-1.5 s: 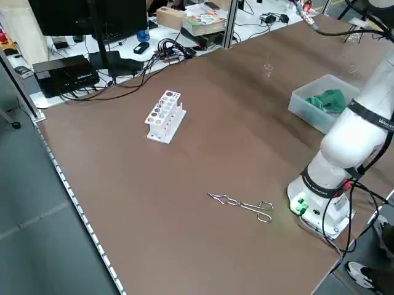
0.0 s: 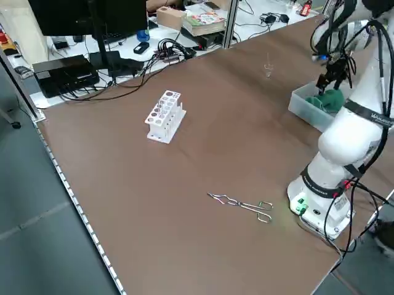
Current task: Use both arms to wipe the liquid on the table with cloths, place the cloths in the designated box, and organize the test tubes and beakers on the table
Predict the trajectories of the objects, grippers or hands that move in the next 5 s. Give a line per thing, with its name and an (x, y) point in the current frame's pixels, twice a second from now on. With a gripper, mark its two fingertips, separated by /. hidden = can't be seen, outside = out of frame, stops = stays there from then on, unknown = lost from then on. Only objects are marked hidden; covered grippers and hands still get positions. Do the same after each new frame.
green cloth: (315, 108) (315, 108) (312, 102) (303, 85) (295, 69) (276, 63) (250, 64) (257, 94) (252, 117) (237, 135) (223, 153)
green cloth: (332, 101) (332, 101) (332, 101) (330, 100) (328, 100) (328, 101) (328, 101) (326, 101) (327, 89) (329, 69) (331, 48)
left gripper: (321, 94)/(335, 92) (313, 101)/(328, 101) (306, 99)/(319, 101) (298, 85)/(307, 86) (291, 71)/(295, 72) (271, 66)/(274, 66) (243, 67)/(247, 68) (250, 96)/(253, 97) (243, 119)/(246, 119) (227, 136)/(231, 137) (212, 153)/(215, 154)
right gripper: outside outside outside outside (322, 73)/(334, 71) (324, 82)/(334, 81) (328, 98)/(332, 98) (328, 101)/(332, 102) (328, 89)/(332, 90) (329, 67)/(333, 68) (330, 46)/(334, 46)

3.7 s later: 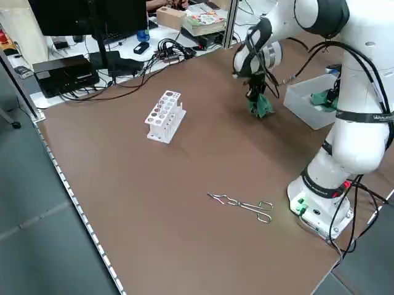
green cloth: (260, 106) (246, 124) (232, 142) (217, 160) (230, 135) (244, 110) (245, 99) (233, 110) (218, 128) (227, 121) (235, 113)
green cloth: (326, 101) (328, 81) (330, 60) (332, 40) hidden hidden (324, 53) (329, 51) (337, 47) (342, 48) (346, 49)
left gripper: (252, 108)/(255, 109) (237, 126)/(240, 126) (221, 143)/(225, 144) (206, 160)/(209, 161) (220, 135)/(224, 136) (234, 110)/(238, 111) (237, 100)/(240, 101) (224, 112)/(228, 113) (210, 130)/(213, 131) (218, 121)/(222, 122) (227, 112)/(230, 113)
right gripper: (328, 102)/(331, 103) (329, 80)/(332, 81) (330, 59)/(333, 59) (331, 37)/(334, 37) outside outside (326, 52)/(329, 53) (332, 50)/(335, 50) (341, 47)/(345, 47) (347, 47)/(350, 48) (352, 47)/(355, 48)

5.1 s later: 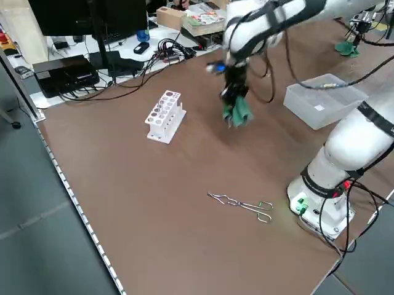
green cloth: (237, 112) (263, 110) (288, 109) (309, 108) stops
green cloth: (347, 49) hidden hidden hidden (336, 76) (332, 83) (327, 92) (321, 101) stops
left gripper: (228, 111)/(232, 111) (259, 103)/(264, 102) (289, 94)/(297, 92) (308, 83)/(318, 80) (284, 60)/(296, 56) (274, 58)/(286, 52) (268, 59)/(279, 53) (262, 61)/(272, 54) (263, 61)/(270, 55) (264, 60)/(269, 57) (266, 55)/(269, 54)
right gripper: (353, 47)/(356, 48) outside outside outside (339, 75)/(342, 76) outside outside outside outside outside (279, 59)/(290, 65)

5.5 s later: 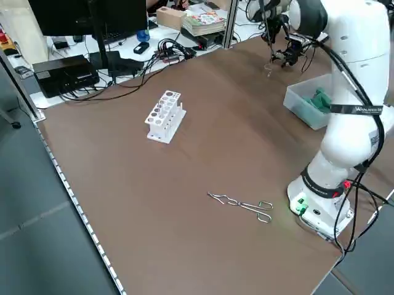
glass test tube: (270, 55) (256, 47) (226, 55) (199, 68) (184, 80) (170, 92) (163, 100) (163, 105) (163, 111) stops
small glass beaker: (268, 71) (268, 71) (268, 71) (268, 70) (267, 68) (267, 66) (280, 56) (300, 41) (321, 26) hidden hidden
left gripper: (269, 44)/(272, 43) (255, 37)/(258, 35) (226, 43)/(228, 42) (200, 55)/(202, 53) (185, 67)/(188, 65) (171, 80)/(173, 78) (165, 82)/(167, 80) (164, 78)/(167, 75) (163, 74)/(166, 69) outside outside
right gripper: (272, 59)/(283, 67) (267, 66)/(278, 75) (265, 68)/(275, 77) (263, 68)/(273, 76) (263, 65)/(272, 73) (263, 63)/(272, 69) (276, 53)/(284, 59) (297, 38)/(304, 44) (318, 23)/(325, 29) outside outside

